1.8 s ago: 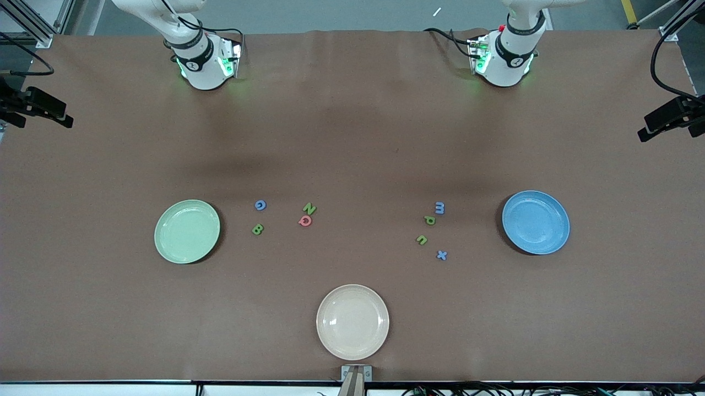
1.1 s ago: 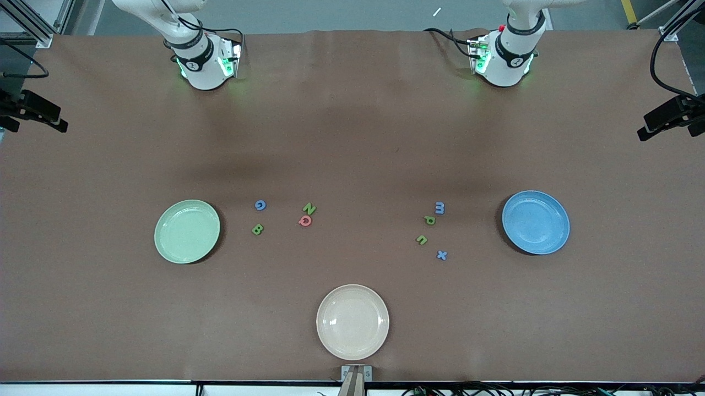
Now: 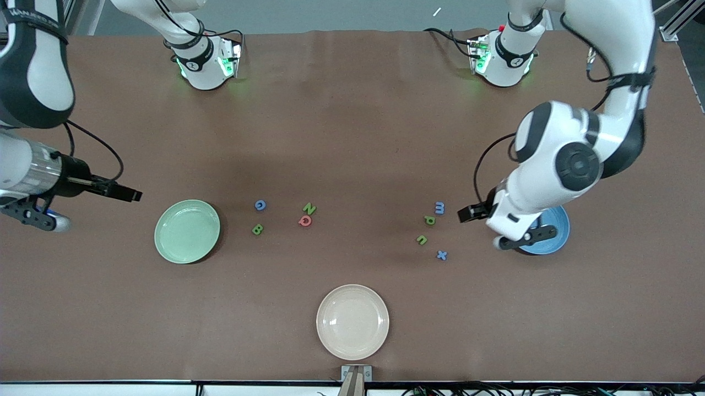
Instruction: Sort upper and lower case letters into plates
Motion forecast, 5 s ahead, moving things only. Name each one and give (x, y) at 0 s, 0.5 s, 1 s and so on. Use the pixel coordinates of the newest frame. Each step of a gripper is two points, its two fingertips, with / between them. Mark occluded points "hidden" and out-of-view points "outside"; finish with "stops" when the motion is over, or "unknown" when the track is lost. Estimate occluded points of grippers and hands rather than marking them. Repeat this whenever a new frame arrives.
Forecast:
blue letter x: (442, 255) (442, 255) hidden hidden hidden hidden hidden hidden hidden hidden (529, 206)
robot's left gripper: (466, 218)/(498, 210) (440, 243)/(469, 235) (434, 255)/(461, 247) (425, 255)/(450, 249) (430, 257)/(448, 252) (435, 257)/(444, 255) (445, 259)/(454, 256) (492, 232)/(503, 231) (517, 216)/(528, 216) (526, 209)/(537, 210) (527, 206)/(538, 206)
robot's right gripper: (108, 185)/(139, 196) (162, 207)/(190, 219) (215, 207)/(240, 222) (236, 211)/(258, 226) (249, 214)/(267, 227) (250, 221)/(265, 233) (253, 224)/(265, 232) (256, 226)/(262, 230) (230, 224)/(236, 229) (194, 220)/(201, 223) (199, 218)/(206, 221)

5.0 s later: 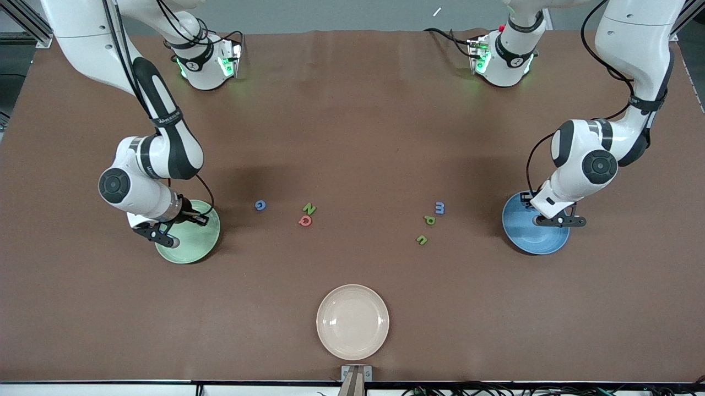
robot's left gripper: (527, 206)/(538, 206) (522, 207)/(543, 209) (489, 215)/(519, 218) (441, 214)/(469, 219) (429, 211)/(457, 214) (429, 210)/(451, 212) (430, 211)/(444, 212) (433, 212)/(441, 213) (464, 217)/(473, 217) (517, 219)/(526, 220) (543, 217)/(552, 218)
robot's right gripper: (199, 218)/(206, 221) (202, 218)/(209, 221) (200, 217)/(212, 222) (192, 210)/(216, 223) (228, 200)/(249, 217) (239, 197)/(259, 214) (244, 197)/(263, 213) (250, 197)/(266, 211) (258, 200)/(265, 206) (246, 199)/(253, 206) (187, 211)/(195, 217)

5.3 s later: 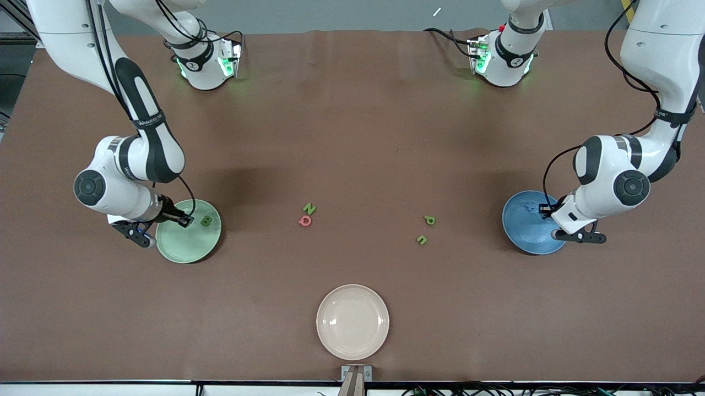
robot's left gripper: (544, 216)/(553, 217) (541, 219)/(551, 220) (526, 223)/(552, 226) (471, 224)/(501, 225) (429, 220)/(458, 222) (420, 216)/(448, 219) (419, 219)/(442, 222) (425, 222)/(435, 224) (427, 224)/(435, 224) (460, 227)/(468, 228) (518, 220)/(526, 220)
robot's right gripper: (183, 215)/(191, 220) (187, 216)/(194, 221) (175, 207)/(197, 220) (173, 202)/(197, 215) (190, 203)/(214, 218) (225, 196)/(248, 214) (255, 196)/(279, 212) (278, 207)/(298, 225) (291, 221)/(310, 238) (294, 213)/(314, 230) (297, 215)/(312, 228)

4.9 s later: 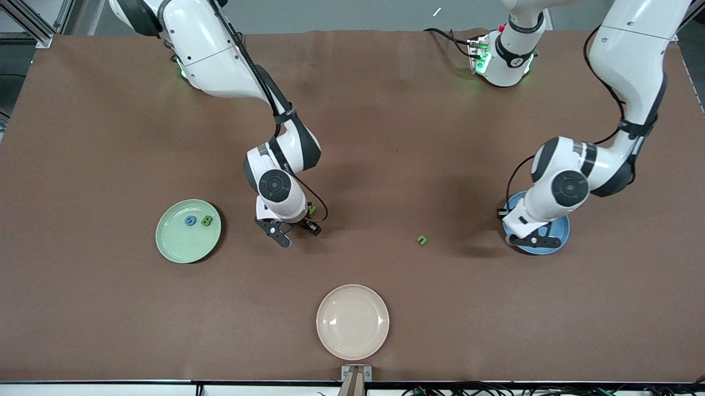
robot's left gripper: (507, 222)/(516, 222) (528, 219)/(536, 220) (519, 219)/(528, 220) (516, 221)/(524, 222) (515, 221)/(544, 225) (490, 214)/(523, 217) (435, 231)/(463, 222) (417, 250)/(440, 233) (413, 251)/(433, 235) stops
robot's right gripper: (297, 215)/(313, 229) (299, 218)/(307, 224) (267, 219)/(274, 227) (216, 225)/(224, 232) (196, 230)/(204, 237) (193, 233)/(200, 239) (189, 229)/(207, 245) (223, 218)/(242, 238) (255, 208)/(273, 229) (283, 209)/(302, 228) (294, 204)/(314, 220)

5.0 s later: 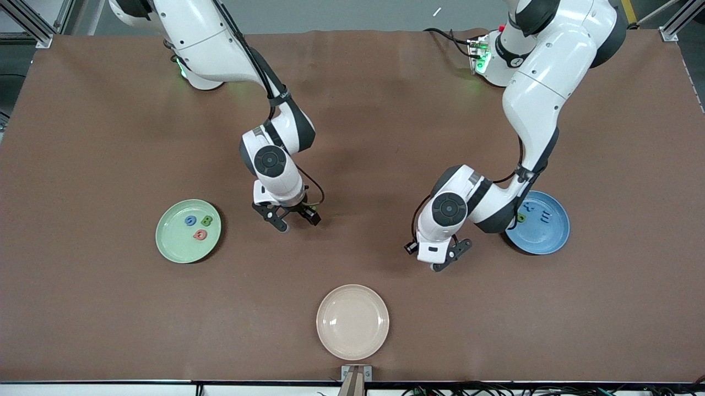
robot's left gripper: (413, 248)/(428, 237) (414, 246)/(426, 237) (415, 244)/(422, 239) (426, 243)/(433, 238) (475, 232)/(484, 229) (516, 227)/(525, 225) (526, 232)/(534, 231) (527, 233)/(536, 232) (529, 233)/(538, 232) (529, 236)/(555, 235) (530, 236)/(562, 234)
robot's right gripper: (293, 205)/(313, 221) (298, 204)/(315, 217) (300, 204)/(315, 215) (303, 205)/(315, 214) (306, 206)/(314, 211) (287, 210)/(294, 216) (218, 222)/(227, 227) (172, 229)/(181, 234) (163, 237)/(172, 242) (164, 242)/(172, 247) (168, 243)/(177, 247)

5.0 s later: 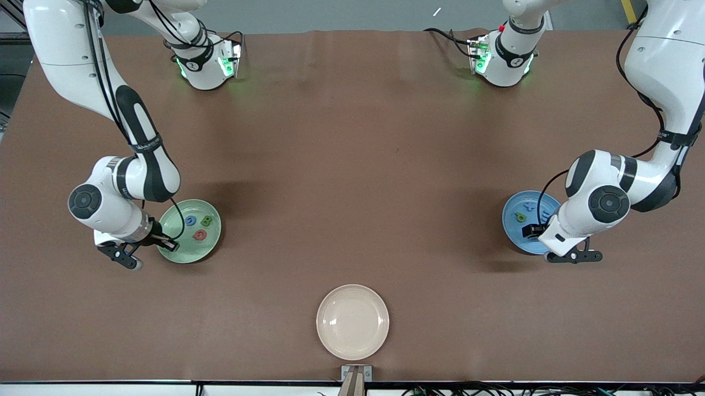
robot's left gripper: (530, 236)/(562, 234) (528, 240)/(559, 237) (514, 240)/(543, 238) (520, 235)/(551, 232) (561, 198)/(598, 195) (587, 174)/(629, 170) (603, 173)/(648, 169) (601, 172)/(646, 169) (607, 158)/(654, 154) stops
robot's right gripper: (168, 243)/(176, 247) (171, 242)/(179, 247) (168, 232)/(189, 243) (156, 212)/(182, 225) (133, 196)/(163, 204) (93, 178)/(128, 185) (55, 177)/(90, 182) (41, 176)/(78, 180) (32, 165)/(71, 169) (24, 155)/(64, 158) (28, 145)/(68, 146)

